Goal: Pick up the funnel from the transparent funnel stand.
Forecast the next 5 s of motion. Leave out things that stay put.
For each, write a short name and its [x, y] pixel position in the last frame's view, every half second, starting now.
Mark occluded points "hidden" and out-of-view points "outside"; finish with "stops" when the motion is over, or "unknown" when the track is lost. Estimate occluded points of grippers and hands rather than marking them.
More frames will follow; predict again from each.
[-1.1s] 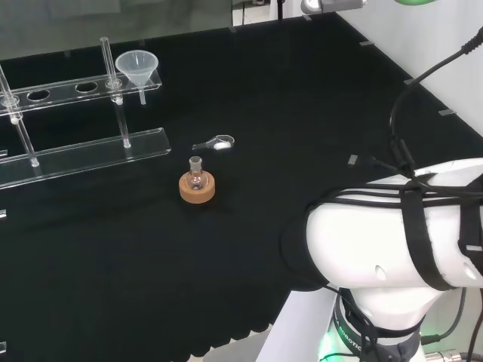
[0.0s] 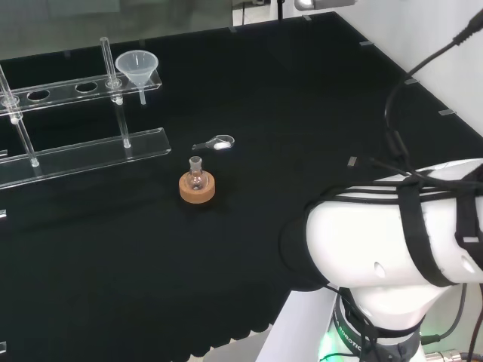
robot's hand: outside outside outside [160, 3] [128, 2] [125, 30] [129, 52] [124, 54] [123, 57] [125, 66] [126, 69]

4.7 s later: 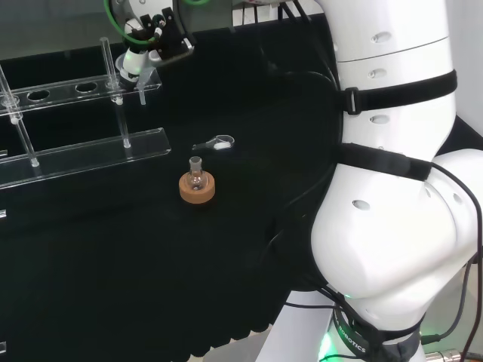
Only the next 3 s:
translucent plastic funnel: [138, 71] [137, 71] [136, 72] [136, 69] [138, 54] [140, 38] [142, 29]
robot's hand: [125, 68] [126, 71] [126, 72] [136, 69] [135, 56] [141, 38] [145, 31]

